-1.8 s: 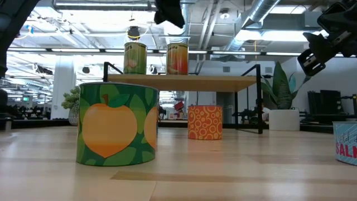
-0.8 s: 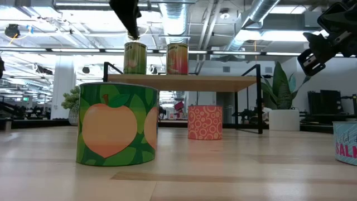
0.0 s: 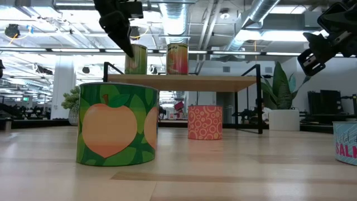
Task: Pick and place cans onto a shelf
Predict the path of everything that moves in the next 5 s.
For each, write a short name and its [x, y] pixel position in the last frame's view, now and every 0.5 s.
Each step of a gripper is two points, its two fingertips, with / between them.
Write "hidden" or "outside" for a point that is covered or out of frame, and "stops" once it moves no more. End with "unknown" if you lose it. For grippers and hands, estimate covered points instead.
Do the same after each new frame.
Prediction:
tall red and yellow can: [177, 59] [177, 59] [177, 59] [177, 59] [177, 59] [177, 59] [177, 59] [177, 59] [168, 59] [155, 58] [141, 58]
robot's left gripper: [133, 57]/[132, 57] [133, 60]/[132, 60] [136, 57]/[136, 57] [137, 58]/[137, 58] [144, 53]/[144, 52] [193, 15]/[194, 14] [203, 40]/[203, 40] [201, 46]/[201, 46] [190, 52]/[190, 52] [175, 56]/[175, 56] [161, 57]/[161, 57]
robot's right gripper: [324, 22]/[305, 39] [324, 22]/[305, 39] [324, 22]/[305, 39] [324, 22]/[305, 39] [324, 22]/[305, 39] [324, 22]/[305, 39] [331, 22]/[311, 39] [336, 29]/[314, 46] stops

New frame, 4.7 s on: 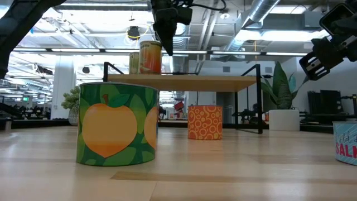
tall red and yellow can: [150, 58] [141, 58] [141, 58] [141, 58] [141, 58] [141, 58] [141, 58] [128, 58] stops
robot's left gripper: [171, 56]/[171, 56] [161, 54]/[161, 54] [160, 50]/[160, 50] [160, 48]/[160, 48] [153, 28]/[153, 28] [146, 12]/[146, 12] [161, 42]/[161, 42] [150, 42]/[150, 42] [124, 39]/[124, 39] [118, 34]/[118, 34] [109, 50]/[109, 50]

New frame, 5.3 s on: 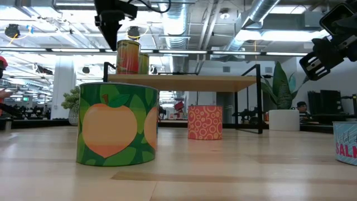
light blue salmon can: [348, 143] [348, 143] [348, 143] [348, 143] [348, 143] [348, 143] [348, 143] [348, 143] [344, 143] [324, 142] [305, 140]
robot's left gripper: [114, 51]/[114, 51] [119, 51]/[119, 51] [98, 47]/[98, 47] [55, 36]/[55, 36] [72, 61]/[72, 61] [80, 60]/[80, 60] [90, 56]/[90, 56] stops
robot's right gripper: [336, 28]/[315, 45] [336, 28]/[315, 45] [337, 28]/[315, 45] [337, 28]/[315, 45] outside outside/[356, 43] outside outside [285, 102]/[285, 102] outside outside

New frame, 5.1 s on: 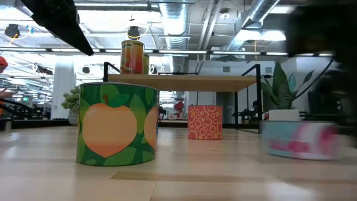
green peach can: [117, 124] [117, 124] [117, 124] [123, 124] [154, 124] [185, 123] [170, 123] [153, 122] stops
light blue salmon can: [301, 140] [249, 136] [219, 133] [215, 132] [217, 132] stops
robot's left gripper: [92, 54]/[92, 54] [91, 55]/[91, 55] [92, 54]/[92, 54] [76, 54]/[76, 54] [13, 99]/[13, 99] [150, 101]/[150, 101] [141, 107]/[141, 107] [115, 120]/[115, 120] [157, 115]/[157, 115] [119, 128]/[119, 128] [95, 119]/[95, 119]
robot's right gripper: outside [320, 112]/[320, 112] [243, 114]/[243, 114] [297, 108]/[296, 109] [271, 99]/[271, 99] [259, 102]/[259, 102] [220, 96]/[220, 96] [187, 56]/[188, 57] [277, 81]/[277, 82] [214, 106]/[214, 106] [205, 111]/[205, 111]

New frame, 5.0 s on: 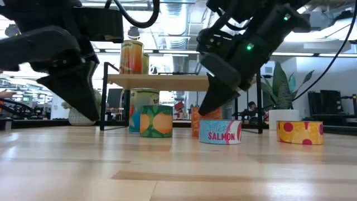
green peach can: [156, 121] [156, 121] [156, 121] [156, 121] [156, 121] [156, 121] [156, 121] [156, 121] [159, 121] [162, 122] [163, 122]
tall cream and blue can: [144, 111] [144, 111] [144, 111] [144, 111] [144, 111] [144, 111] [143, 111] [142, 111] [152, 86] [164, 54] [171, 41]
robot's left gripper: [95, 119]/[95, 119] [102, 106]/[102, 106] [132, 64]/[132, 64] [135, 78]/[133, 81] [135, 78]/[127, 84] [137, 86]/[131, 92] [138, 91]/[132, 97] [137, 93]/[135, 94] [130, 76]/[130, 76] [147, 15]/[147, 15] [166, 26]/[166, 26]
robot's right gripper: [205, 111]/[205, 111] [206, 36]/[206, 36] outside [272, 5]/[271, 6] [259, 23]/[259, 23] [259, 25]/[258, 26] [259, 26]/[259, 26] [261, 28]/[261, 28] [261, 28]/[261, 28] [262, 28]/[261, 29] [267, 42]/[266, 42]

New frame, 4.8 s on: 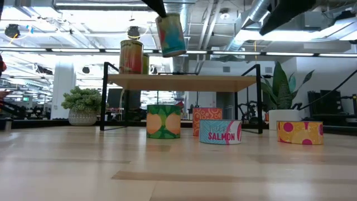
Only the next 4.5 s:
tall cream and blue can: [171, 35] [171, 50] [169, 63] [165, 64] stops
robot's left gripper: [164, 17]/[164, 17] [165, 34]/[165, 34] [166, 49]/[166, 49] [163, 51]/[163, 51] [162, 51]/[162, 51] [162, 25]/[161, 24] [97, 19]/[92, 15] [157, 83]/[156, 84] [158, 98]/[155, 98] [159, 109]/[157, 111]
robot's right gripper: [263, 34]/[263, 34] [267, 42]/[266, 43] [267, 43]/[266, 43] [267, 43]/[266, 43] [267, 43]/[267, 43] [269, 44]/[268, 44] [274, 46]/[274, 47] [286, 45]/[285, 45] [291, 43]/[290, 43] [293, 43]/[292, 44]

